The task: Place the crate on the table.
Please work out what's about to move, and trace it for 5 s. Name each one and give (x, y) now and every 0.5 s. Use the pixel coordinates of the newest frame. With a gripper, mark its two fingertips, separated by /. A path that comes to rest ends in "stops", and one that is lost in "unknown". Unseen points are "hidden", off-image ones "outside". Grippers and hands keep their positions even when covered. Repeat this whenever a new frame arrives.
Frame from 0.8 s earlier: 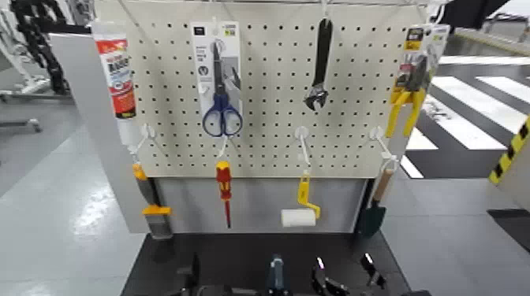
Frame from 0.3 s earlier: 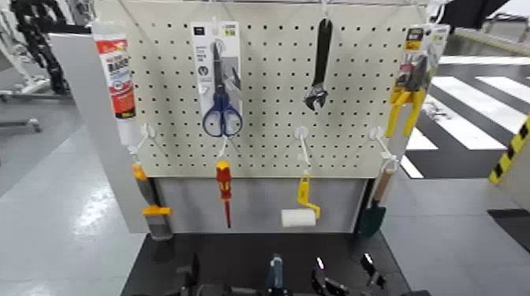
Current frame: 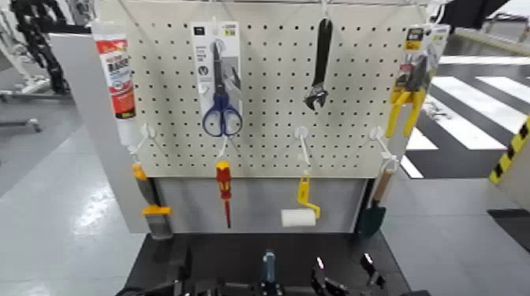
dark blue crate with handle: (269, 294) (259, 294) (251, 294) (251, 291) (254, 287) stops
left gripper: (276, 285)/(276, 292) (267, 272)/(267, 279) (260, 259)/(260, 267) (260, 248)/(260, 255) (262, 241)/(262, 248) (264, 240)/(264, 247) (262, 238)/(262, 246) (253, 236)/(250, 250) (245, 233)/(237, 254) (236, 231)/(225, 259) (215, 232)/(209, 255)

